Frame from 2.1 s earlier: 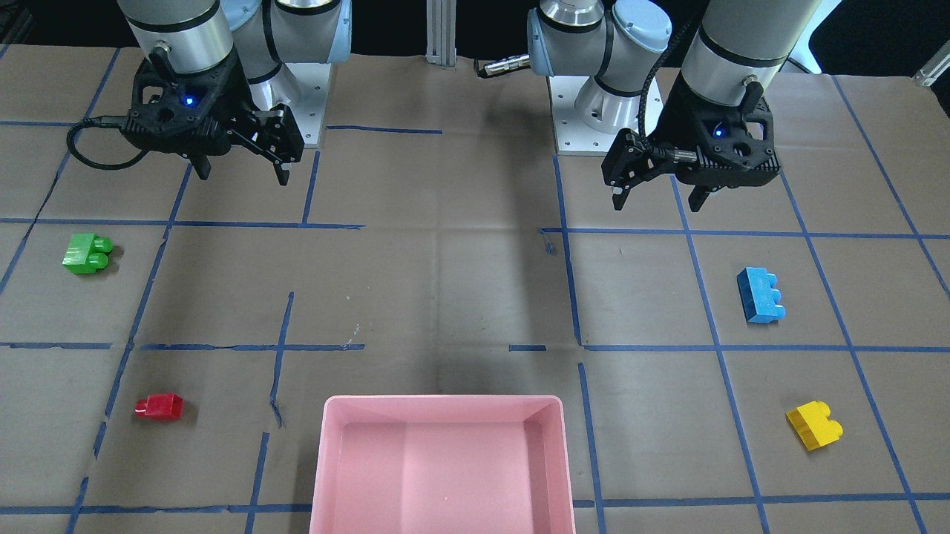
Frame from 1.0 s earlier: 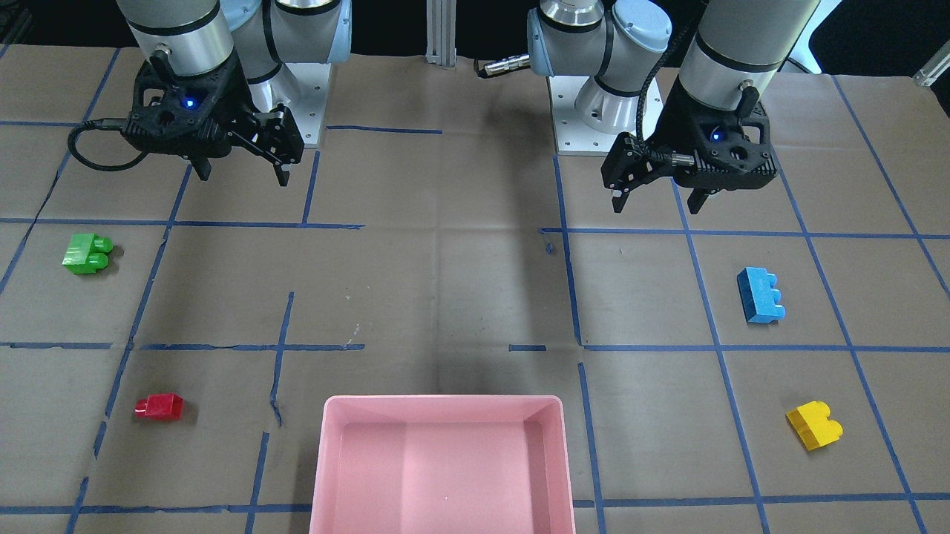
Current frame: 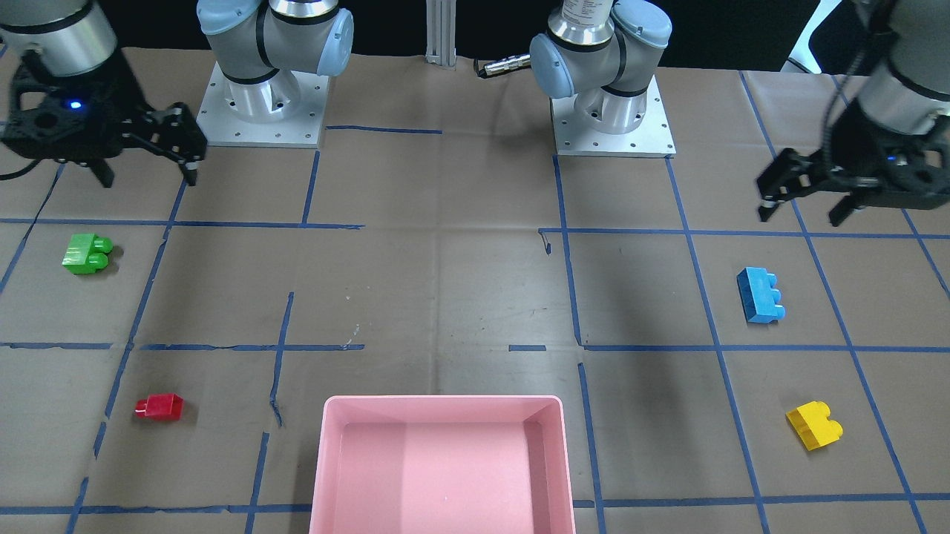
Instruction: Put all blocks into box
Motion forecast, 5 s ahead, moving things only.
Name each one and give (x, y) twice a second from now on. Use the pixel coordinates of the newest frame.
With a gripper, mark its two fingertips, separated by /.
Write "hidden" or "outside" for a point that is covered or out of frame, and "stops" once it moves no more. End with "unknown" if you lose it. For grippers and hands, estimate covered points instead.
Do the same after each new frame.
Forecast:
blue block: (760, 295) (760, 295) (760, 295) (760, 295) (760, 295) (760, 295) (761, 295) (762, 294) (763, 294) (785, 293) (816, 292)
robot's left gripper: (822, 223)/(757, 219) (858, 250)/(806, 244) (814, 286)/(768, 280) (792, 302)/(749, 297) (781, 301)/(740, 296) (778, 299)/(739, 295) (779, 302)/(740, 297) (777, 304)/(743, 300) (774, 304)/(746, 301) (796, 306)/(765, 302) (830, 304)/(792, 298)
robot's right gripper: (193, 184)/(117, 185) (108, 187)/(37, 190) (106, 217)/(43, 221) (93, 241)/(35, 238) (84, 263)/(29, 260) (99, 268)/(46, 265) (105, 268)/(53, 265) (106, 266)/(54, 263) (110, 267)/(58, 265) (105, 268)/(64, 266) (102, 267)/(68, 265)

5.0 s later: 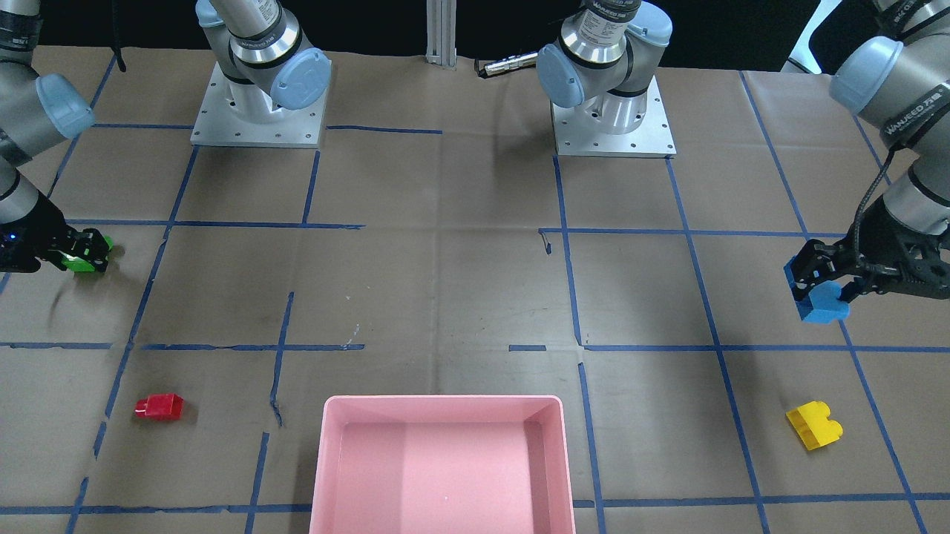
green block: (88, 254) (59, 248) (30, 242) (41, 252) (104, 274) (173, 296) (241, 324) (303, 388) (365, 452) (399, 525) (395, 522)
blue block: (816, 292) (731, 349) (646, 405) (537, 425) (510, 446) (493, 468) (478, 487) stops
robot's left gripper: (830, 304)/(792, 298) (781, 337)/(736, 330) (671, 400)/(623, 396) (568, 431)/(520, 431) (513, 465)/(469, 466) (523, 475)/(459, 477) (686, 449)/(612, 449) (878, 398)/(817, 401) (918, 363)/(866, 368) (900, 364)/(853, 375) (860, 423)/(814, 439)
robot's right gripper: (102, 267)/(68, 265) (70, 257)/(33, 254) (44, 262)/(2, 257) (55, 276)/(15, 270) (107, 304)/(72, 300) (166, 337)/(134, 330) (255, 354)/(224, 347) (371, 460)/(331, 451) (412, 525)/(370, 513) (420, 522)/(367, 508) (391, 518)/(322, 505)

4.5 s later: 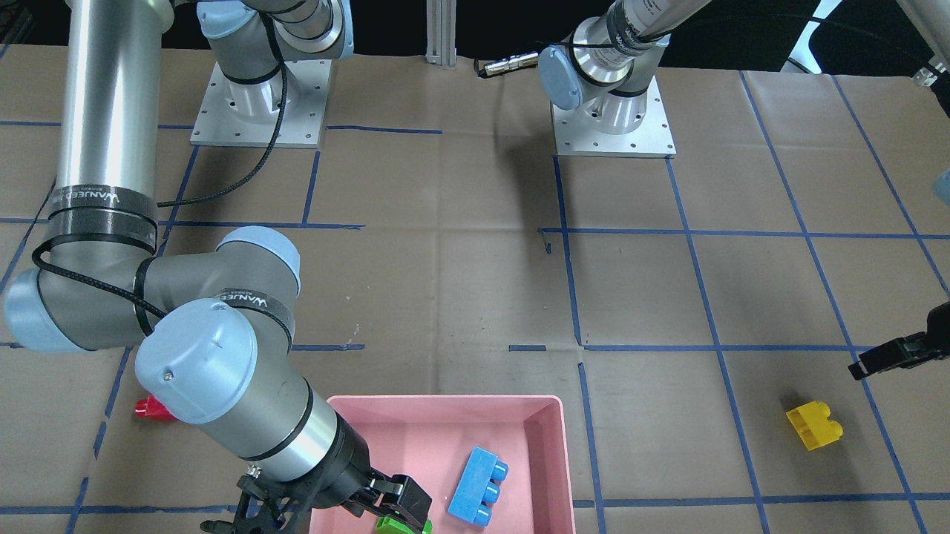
yellow block: (813, 424) (813, 424) (813, 424) (813, 424) (813, 424) (813, 424) (813, 424) (811, 421) (808, 418) (699, 436) (547, 462)
robot's left gripper: (901, 364)/(853, 374) (861, 423)/(815, 438) (838, 424)/(793, 443) (849, 404)/(805, 422) (844, 404)/(801, 421) (840, 410)/(799, 426) (825, 416)/(797, 427) (840, 418)/(812, 429) (849, 408)/(813, 417) (714, 416)/(668, 413) (579, 460)/(531, 450)
robot's right gripper: (420, 522)/(368, 508) (392, 519)/(323, 506) (289, 456)/(213, 447) (143, 400)/(73, 389) (158, 384)/(96, 375) (182, 386)/(122, 383) (186, 395)/(127, 395) (187, 402)/(128, 402) (190, 406)/(131, 406) (190, 406)/(136, 406) (180, 408)/(146, 408)

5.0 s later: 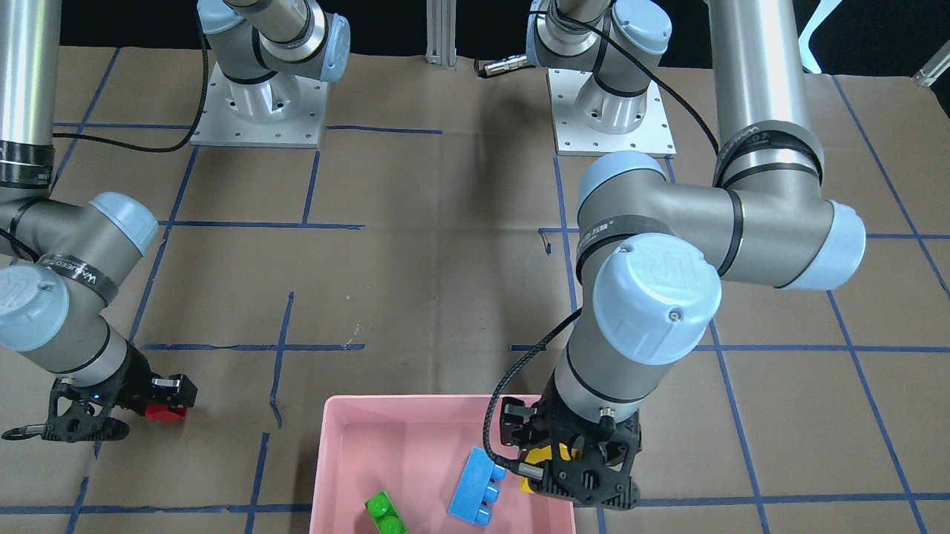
yellow block: (545, 463) (534, 498) (527, 524) stops
red block: (163, 406) (162, 406) (160, 403) (158, 395) (176, 398) (278, 443) (379, 489) (422, 509) (449, 524) (466, 533) (466, 533)
robot's left gripper: (578, 461)/(530, 451) (548, 496)/(495, 487) (596, 467)/(521, 456) (657, 355)/(578, 344) (654, 270)/(582, 257) (689, 242)/(616, 229) (704, 226)/(631, 217) (697, 221)/(624, 211) stops
robot's right gripper: (180, 408)/(147, 408) (164, 405)/(152, 405) (164, 402)/(152, 402) (162, 394)/(158, 394) (154, 389)/(150, 390) (214, 418)/(210, 418) (362, 479)/(358, 479) (416, 498)/(399, 497) (430, 487)/(369, 485) (360, 412)/(291, 416) (301, 267)/(228, 269)

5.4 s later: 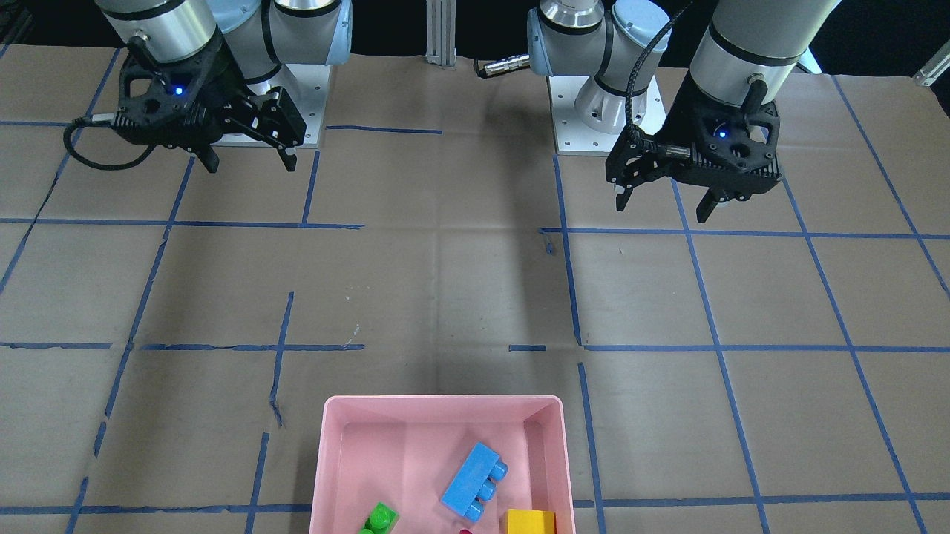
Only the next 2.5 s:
robot's right gripper: (293, 175)/(222, 175) (282, 131)/(214, 127) (285, 129)/(218, 124) (293, 132)/(228, 128) stops

